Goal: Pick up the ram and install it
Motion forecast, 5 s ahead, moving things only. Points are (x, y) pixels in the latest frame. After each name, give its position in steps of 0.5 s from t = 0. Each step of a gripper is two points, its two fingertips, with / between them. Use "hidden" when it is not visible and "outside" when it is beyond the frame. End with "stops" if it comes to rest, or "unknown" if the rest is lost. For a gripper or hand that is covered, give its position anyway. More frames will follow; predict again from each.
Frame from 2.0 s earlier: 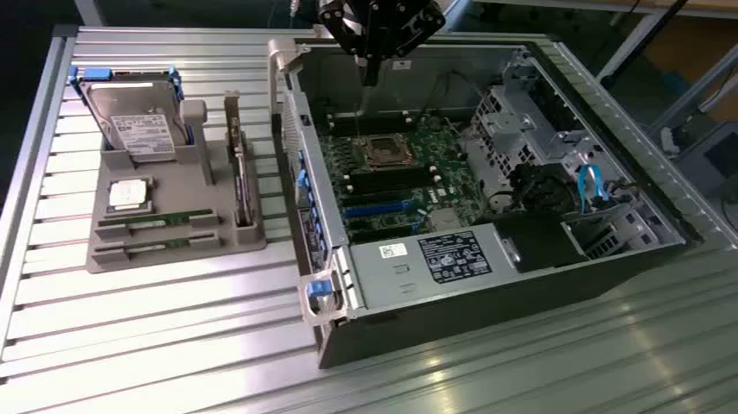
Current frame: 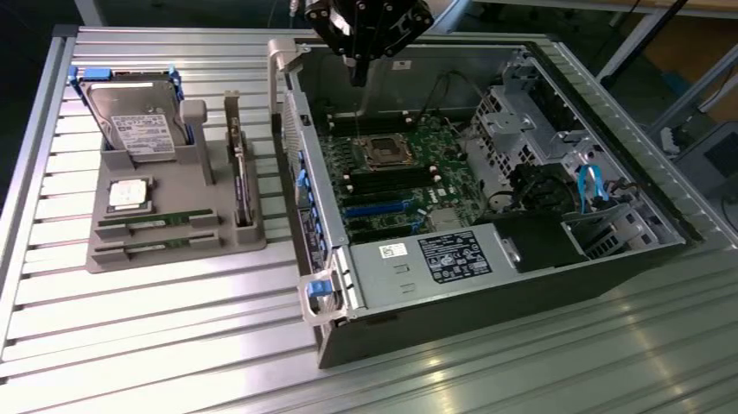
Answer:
black robot gripper: (354, 86)/(361, 86) (349, 86)/(356, 86) (344, 86)/(351, 86) (338, 86)/(345, 86) (332, 86)/(339, 86) (325, 87)/(332, 87) (316, 87)/(323, 87) (305, 87)/(312, 87) (294, 88)/(301, 88) (287, 88)/(293, 88) (279, 89)/(286, 89)

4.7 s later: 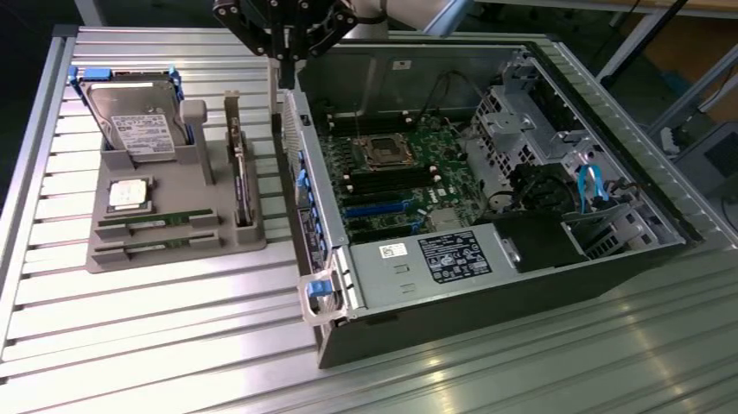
black robot gripper: (284, 89)/(291, 89) (277, 89)/(283, 89) (269, 89)/(276, 89) (262, 89)/(269, 89) (254, 89)/(261, 89) (244, 90)/(251, 90) (237, 90)/(243, 90) (228, 90)/(235, 90) (216, 90)/(224, 90) (204, 91)/(212, 91) (191, 91)/(199, 91)

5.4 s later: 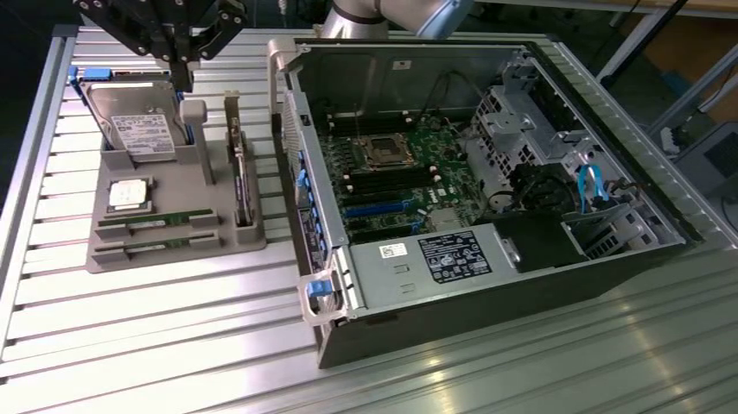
black robot gripper: (180, 92)/(188, 92) (169, 92)/(177, 92) (153, 92)/(161, 92) (137, 93)/(145, 93) (124, 93)/(133, 93) (121, 93)/(130, 93) (121, 94)/(130, 94) (120, 101)/(129, 101) (119, 107)/(128, 107) stops

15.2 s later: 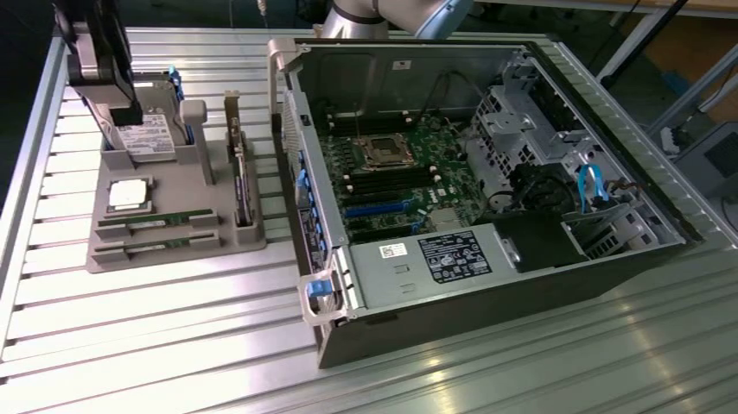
black robot gripper: (128, 124)/(129, 118) (129, 123)/(130, 117) (131, 128)/(132, 122) (133, 134)/(133, 128) (136, 140)/(136, 134) (138, 147)/(138, 141) (140, 153)/(140, 147) (142, 160)/(142, 154) (144, 167)/(144, 161) (146, 174)/(146, 168) (148, 180)/(148, 175)

